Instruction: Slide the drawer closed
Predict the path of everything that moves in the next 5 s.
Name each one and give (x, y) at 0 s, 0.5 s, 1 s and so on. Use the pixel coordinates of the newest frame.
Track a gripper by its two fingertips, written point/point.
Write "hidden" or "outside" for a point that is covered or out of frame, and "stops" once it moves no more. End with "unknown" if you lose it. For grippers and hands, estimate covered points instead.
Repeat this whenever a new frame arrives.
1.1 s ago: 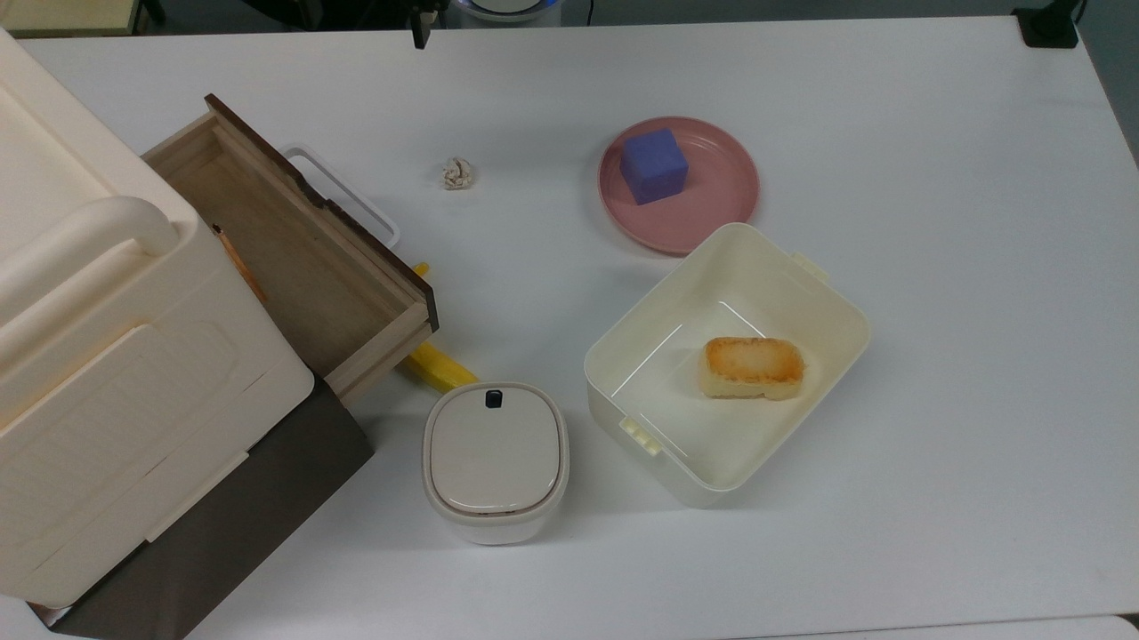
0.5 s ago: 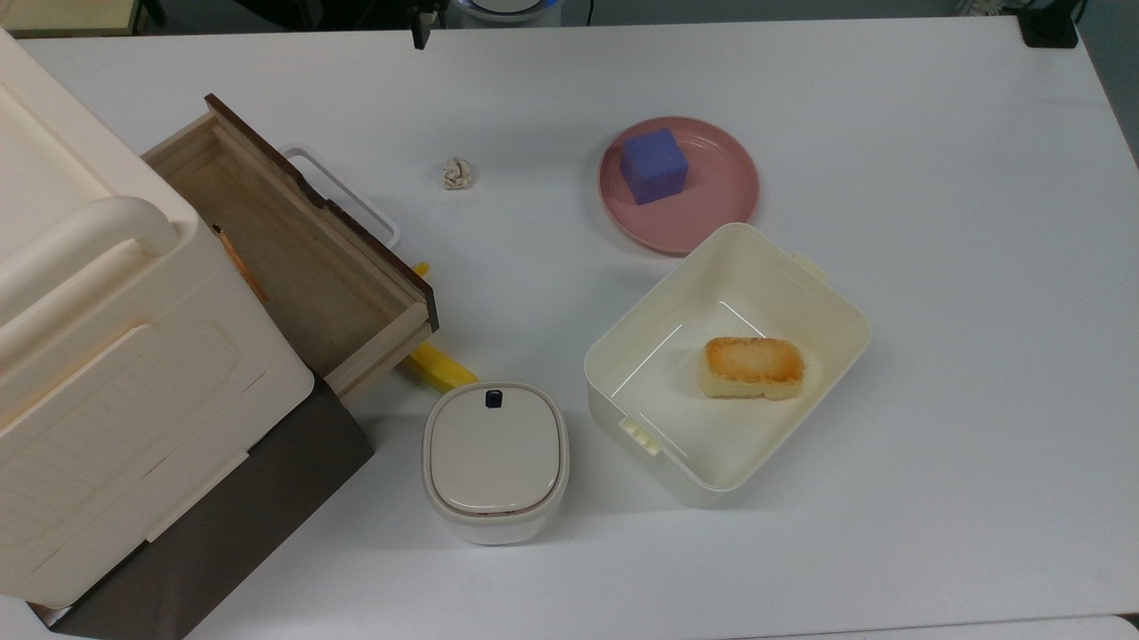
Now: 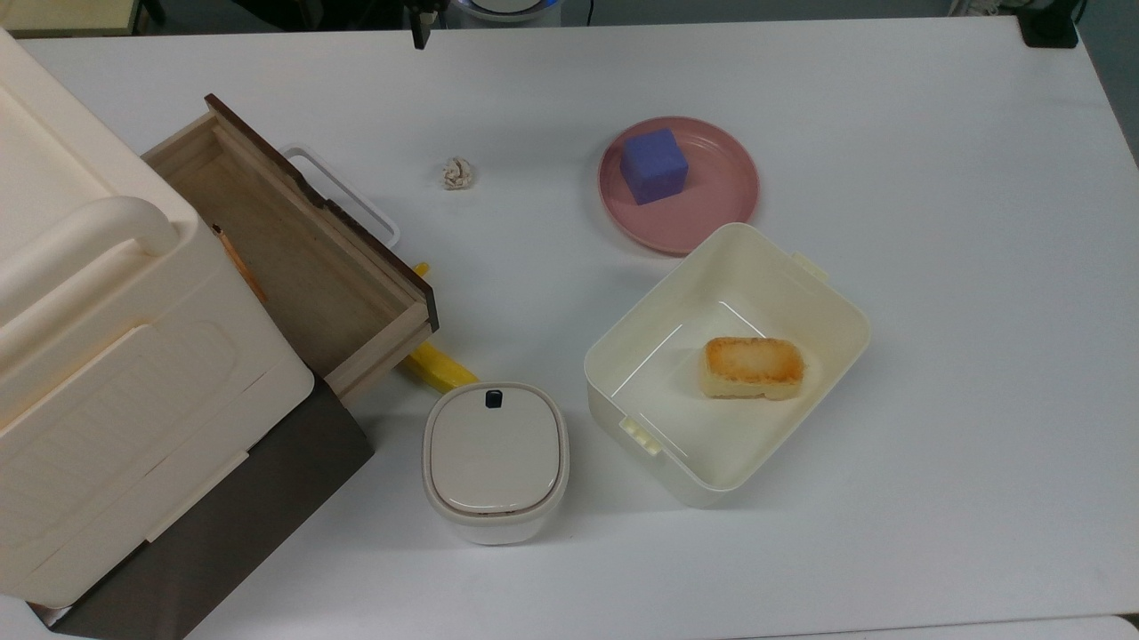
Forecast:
wooden drawer with white handle: (258, 267) (258, 267) (258, 267) (258, 267) (258, 267) (258, 267) (258, 267) (229, 282) (184, 311) (159, 331) (145, 344)
gripper: (318, 24)/(417, 43) (317, 23)/(416, 43) (316, 23)/(414, 43) (342, 34)/(388, 43) (405, 46)/(405, 46) (424, 121)/(425, 122) (416, 186)/(416, 186) (356, 244)/(356, 244) (281, 252)/(281, 253) (244, 258)/(244, 258) (225, 254)/(225, 254)

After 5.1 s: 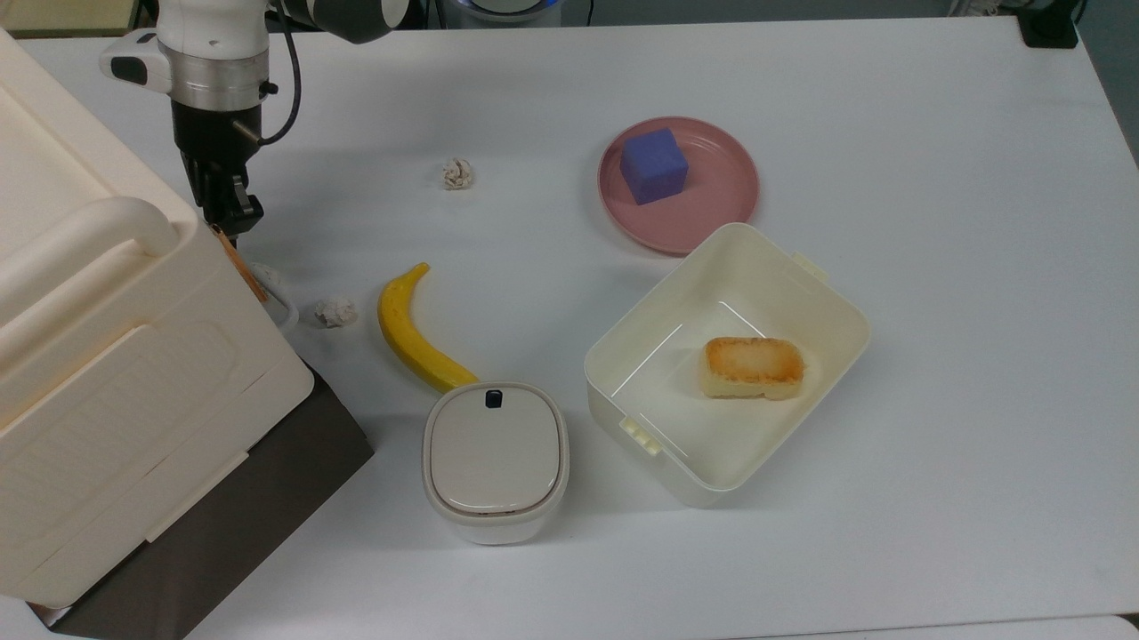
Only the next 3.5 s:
gripper: (225, 254)/(225, 254) (285, 240)/(285, 240) (338, 160)/(339, 160) (383, 73)/(384, 73) outside outside (357, 50)/(455, 58) (339, 44)/(438, 53)

